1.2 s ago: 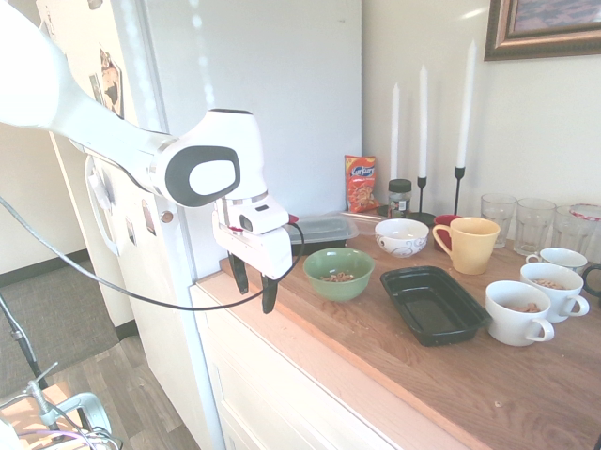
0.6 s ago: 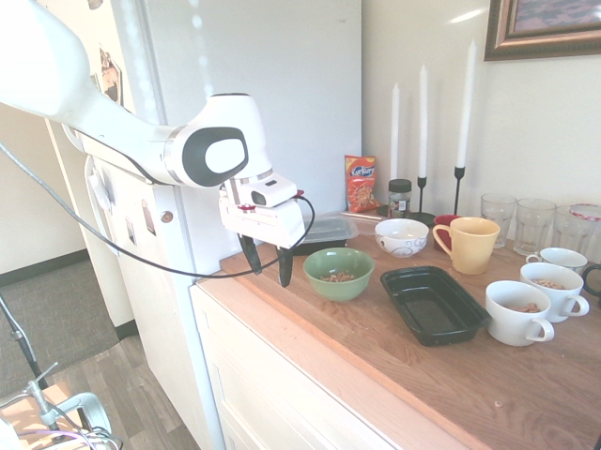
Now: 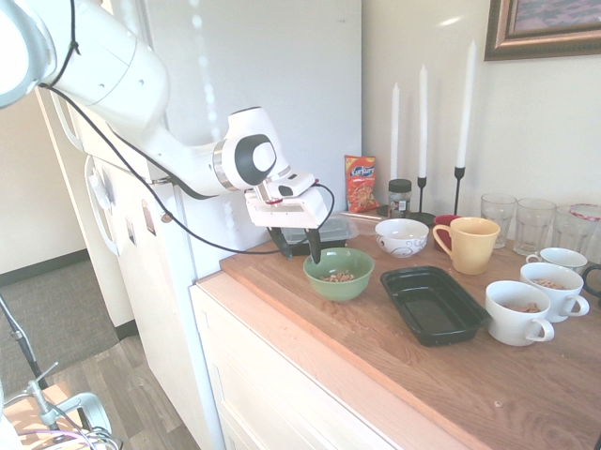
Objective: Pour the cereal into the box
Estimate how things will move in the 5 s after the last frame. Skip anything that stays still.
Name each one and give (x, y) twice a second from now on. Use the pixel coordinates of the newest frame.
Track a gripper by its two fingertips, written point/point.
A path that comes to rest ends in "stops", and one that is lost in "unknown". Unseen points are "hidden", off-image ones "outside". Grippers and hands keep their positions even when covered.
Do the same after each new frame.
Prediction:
green bowl: (338, 274) (338, 274) (338, 273) (337, 267) (338, 253) (347, 238) (371, 226) (395, 230) (407, 246) (412, 259) (414, 259)
ring-shaped cereal: (337, 279) (337, 279) (337, 279) (336, 273) (336, 259) (343, 245) (366, 236) (393, 242) (408, 257) (416, 273) (425, 288)
gripper: (318, 259)/(292, 256) (333, 266)/(308, 261) (334, 270)/(313, 265) (331, 273)/(322, 270) (326, 264)/(322, 263) (324, 227)/(322, 226) (349, 214)/(347, 213) (373, 210)/(371, 208) (387, 218)/(385, 216) (396, 233)/(395, 231) (405, 234)/(404, 231)

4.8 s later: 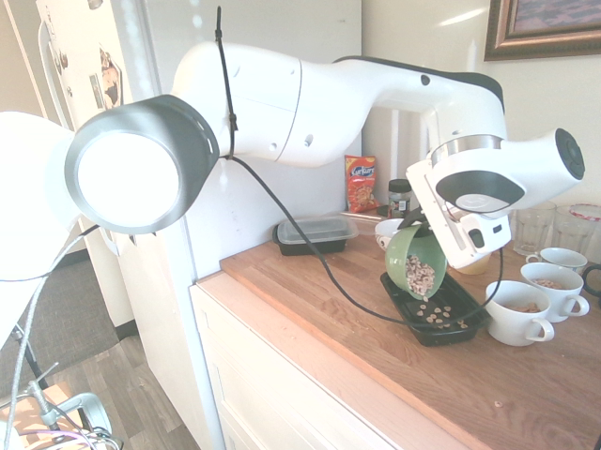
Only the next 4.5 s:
green bowl: (415, 262) (413, 255) (415, 251) (416, 247) (413, 226) (376, 224) (341, 237) (341, 252) (341, 263) (340, 263)
ring-shaped cereal: (421, 279) (432, 301) (433, 304) (434, 307) stops
gripper: (401, 232)/(400, 230) (404, 228)/(403, 226) (406, 217)/(405, 214) (404, 214)/(403, 212) (397, 204)/(395, 202) (353, 201)/(351, 201) (322, 238)/(321, 238) (326, 251)/(325, 251) (327, 262)/(326, 262) (328, 264)/(326, 264)

